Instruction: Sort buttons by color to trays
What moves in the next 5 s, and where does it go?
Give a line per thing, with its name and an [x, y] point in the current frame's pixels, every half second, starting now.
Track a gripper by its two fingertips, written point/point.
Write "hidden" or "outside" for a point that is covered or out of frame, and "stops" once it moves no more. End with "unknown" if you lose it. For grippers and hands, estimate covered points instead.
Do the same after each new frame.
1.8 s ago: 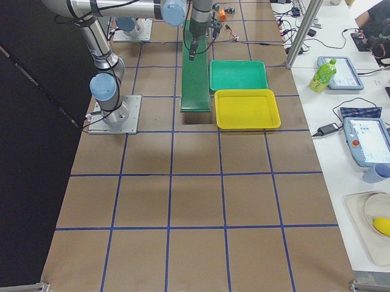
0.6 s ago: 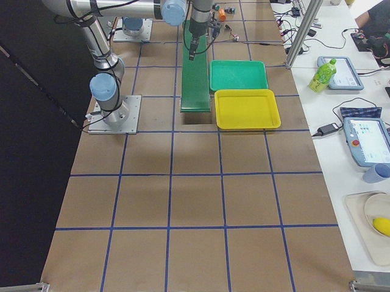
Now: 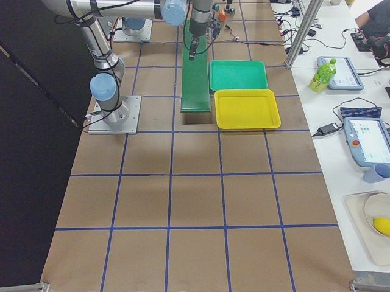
robot's left gripper: [224, 1]/[227, 7] [224, 8]/[226, 14] [223, 10]/[225, 17] [222, 13]/[223, 19] [219, 7]/[221, 13] [207, 9]/[207, 16] [196, 18]/[196, 24] [199, 17]/[199, 24] [201, 9]/[202, 17] outside/[210, 2] [207, 0]/[208, 6]

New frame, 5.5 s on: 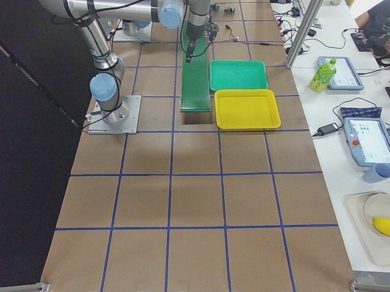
robot's left gripper: [201, 3]/[202, 9] [198, 5]/[199, 10] [198, 6]/[198, 7] [201, 2]/[200, 4] [201, 12]/[201, 15] [196, 20]/[196, 22] [195, 21]/[197, 28] [203, 14]/[205, 21] outside/[207, 2] outside/[207, 3] [205, 2]/[206, 8]
robot's right gripper: [191, 51]/[188, 62] [191, 51]/[188, 62] [191, 51]/[188, 62] [191, 50]/[188, 62] [193, 48]/[189, 59] [196, 43]/[193, 55] stops

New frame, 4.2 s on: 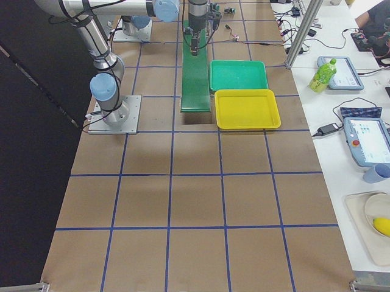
orange cylinder: [194, 49] [194, 50] [194, 52] [194, 53] [194, 55] [194, 56] [194, 58] [194, 60] [194, 61] [194, 63] [194, 65]
yellow push button: [188, 31] [188, 33] [188, 34] [188, 36] [188, 37] [188, 39] [188, 40] [188, 42] [188, 44] [188, 46] [188, 47]
robot's left gripper: outside/[206, 1] outside/[206, 5] [206, 3]/[207, 9] [206, 4]/[207, 10] [207, 2]/[208, 8] [207, 4]/[208, 10] [206, 6]/[207, 11] [205, 4]/[205, 9] [202, 7]/[201, 12] [194, 18]/[191, 23] [196, 19]/[194, 25]

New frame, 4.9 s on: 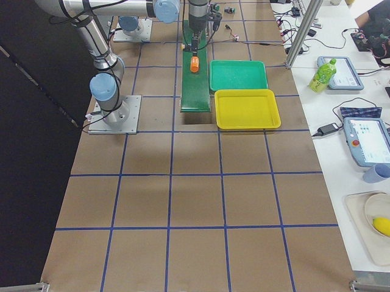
orange cylinder: [194, 64] [194, 66] [194, 68] [194, 70] [194, 73] [194, 74] [194, 77] [194, 79] [194, 81] [195, 83] [195, 85]
yellow push button: [188, 47] [188, 49] [188, 51] [188, 53] [188, 54] [188, 56] [188, 58] [188, 60] [188, 62] [188, 64] [188, 66]
robot's left gripper: [194, 20]/[192, 26] [201, 7]/[201, 14] outside outside outside outside/[191, 1] outside outside [197, 10]/[192, 12] [194, 18]/[188, 18] [193, 23]/[186, 23]
robot's right gripper: [198, 44]/[195, 56] [198, 44]/[195, 56] [198, 44]/[195, 56] [198, 44]/[195, 56] [198, 44]/[195, 56] [198, 44]/[195, 56] [197, 46]/[194, 58] [196, 46]/[193, 58] [196, 48]/[192, 60] [195, 49]/[192, 61] [195, 53]/[192, 65]

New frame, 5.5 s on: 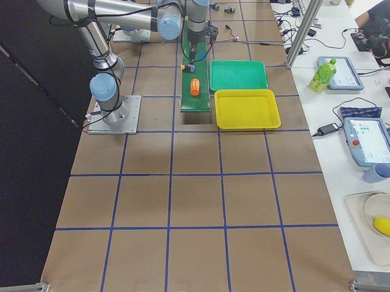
orange cylinder: [195, 87] [195, 89] [195, 91] [195, 93] [195, 96] [195, 98] [195, 100] [195, 103] [194, 106] [194, 120] [194, 134]
yellow push button: [188, 68] [188, 69] [188, 71] [188, 73] [188, 74] [191, 75] [204, 78] [218, 80] [230, 84] [236, 97] [241, 109]
green push button: [214, 7] [214, 7] [214, 7] [214, 7] [214, 7] [213, 8] [209, 11] [204, 14] [200, 18] [196, 22] [192, 27]
robot's left gripper: [197, 22]/[185, 23] [206, 8]/[194, 11] outside outside/[208, 1] [215, 3]/[212, 8] [215, 6]/[212, 10] [213, 5]/[211, 8] [205, 8]/[204, 10] [197, 19]/[198, 23] [191, 24]/[192, 28] [201, 10]/[202, 17]
robot's right gripper: [195, 52]/[192, 64] [194, 49]/[191, 62] [190, 55]/[188, 67] [187, 63]/[184, 74] [188, 67]/[186, 78] [188, 72]/[187, 77] [191, 71]/[190, 75] [211, 70]/[211, 74] [233, 86]/[234, 90] [241, 101]/[241, 105] [240, 103]/[241, 111]

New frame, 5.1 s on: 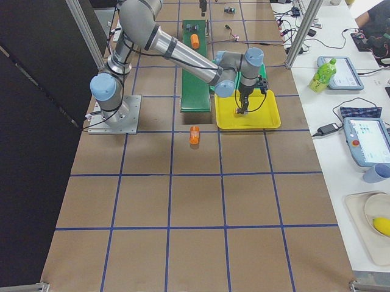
yellow push button: hidden hidden hidden [194, 67] [193, 70] [193, 72] [193, 74] [193, 76] [197, 76] [207, 75] [215, 74]
orange cylinder: [194, 41] [195, 43] [195, 45] [195, 47] [195, 49] [195, 51] hidden hidden hidden hidden [196, 61]
green push button: [230, 10] [230, 10] [230, 10] [229, 10] [227, 9] [226, 9] [214, 14] [202, 20] [194, 23] hidden hidden
robot's left gripper: [202, 8]/[204, 16] outside/[221, 6] [230, 1]/[230, 8] [230, 7]/[229, 13] [228, 10]/[228, 14] [224, 10]/[224, 12] [210, 12]/[211, 15] [197, 19]/[198, 22] [193, 25]/[193, 29] [198, 13]/[199, 20] outside
robot's right gripper: [240, 101]/[241, 111] [232, 80]/[231, 92] [221, 56]/[214, 67] [207, 60]/[194, 68] [204, 69]/[190, 73] [204, 72]/[190, 76] [202, 74]/[189, 78] [201, 74]/[188, 79] [199, 77]/[187, 81] [200, 77]/[194, 80] [218, 75]/[212, 79]

